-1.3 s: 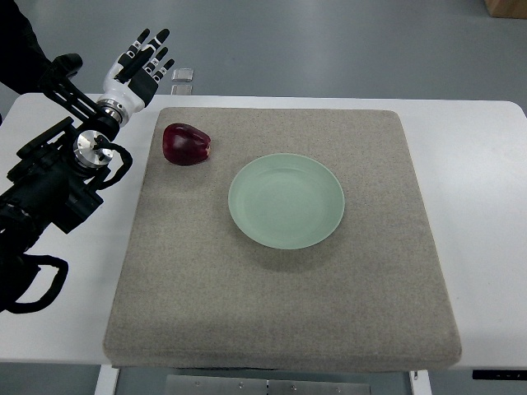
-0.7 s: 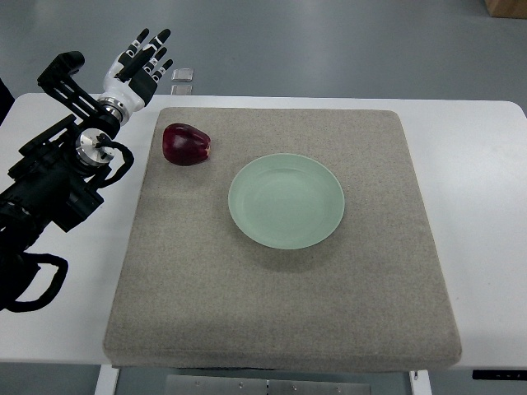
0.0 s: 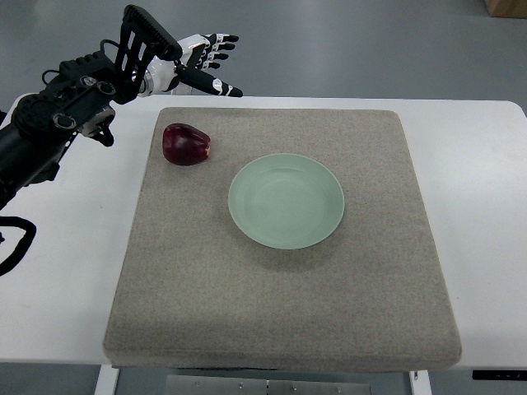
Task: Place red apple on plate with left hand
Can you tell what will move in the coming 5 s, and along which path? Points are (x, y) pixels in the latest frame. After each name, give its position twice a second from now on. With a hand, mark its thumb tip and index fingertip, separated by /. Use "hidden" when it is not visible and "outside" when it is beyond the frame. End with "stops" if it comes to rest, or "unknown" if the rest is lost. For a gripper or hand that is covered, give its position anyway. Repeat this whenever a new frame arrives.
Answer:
dark red apple: (186, 144) (186, 144) (186, 144) (186, 144) (186, 144) (185, 143) (202, 136) (249, 143) (284, 169) (285, 179) (290, 186)
black and white robot hand: (241, 94)/(238, 38) (203, 143)/(234, 87) (182, 156)/(223, 108) (176, 167)/(214, 122) (179, 169)/(213, 130) (182, 169)/(210, 135) (199, 160)/(226, 129) (244, 168)/(275, 137) (277, 195)/(314, 165) (274, 203)/(312, 171) (269, 207)/(313, 167)

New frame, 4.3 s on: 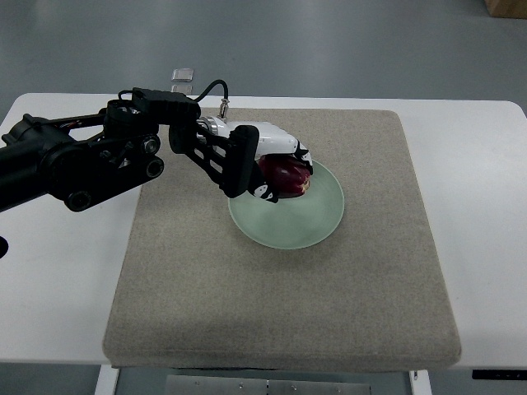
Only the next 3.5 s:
dark red apple: (283, 175) (288, 183) (293, 190) (296, 195) stops
black and white robot hand: (276, 202)/(312, 172) (271, 205)/(313, 169) (266, 209)/(313, 166) (261, 186)/(301, 134) (258, 122)/(269, 58) (243, 65)/(224, 8) (211, 44)/(178, 21) (180, 28)/(155, 19)

